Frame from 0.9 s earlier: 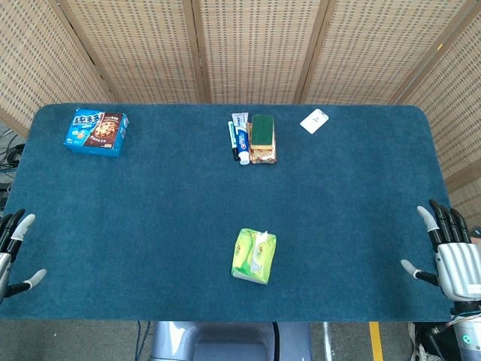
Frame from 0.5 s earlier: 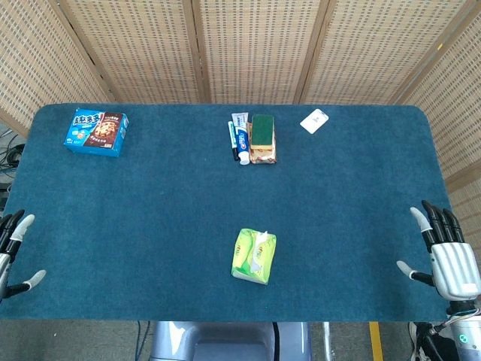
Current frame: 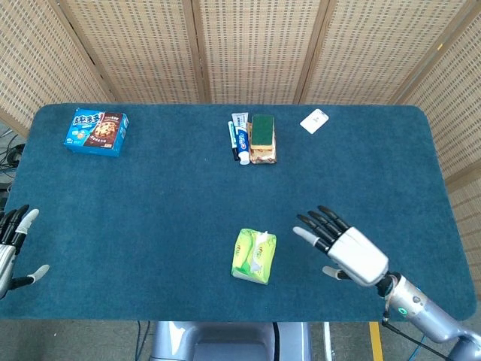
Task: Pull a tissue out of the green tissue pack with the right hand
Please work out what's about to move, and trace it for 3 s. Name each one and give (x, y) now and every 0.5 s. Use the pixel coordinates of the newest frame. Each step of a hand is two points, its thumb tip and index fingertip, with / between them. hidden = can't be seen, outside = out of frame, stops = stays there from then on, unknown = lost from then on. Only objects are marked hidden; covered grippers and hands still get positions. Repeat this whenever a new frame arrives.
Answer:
white tissue: (259, 244) hidden hidden (250, 241) (268, 211) (304, 190) (301, 209)
right robot hand: (324, 269)/(294, 229) (273, 261)/(253, 248) (250, 255)/(239, 255) (248, 234)/(242, 232) (266, 187)/(262, 182) (302, 158)/(295, 149) (300, 181)/(283, 153)

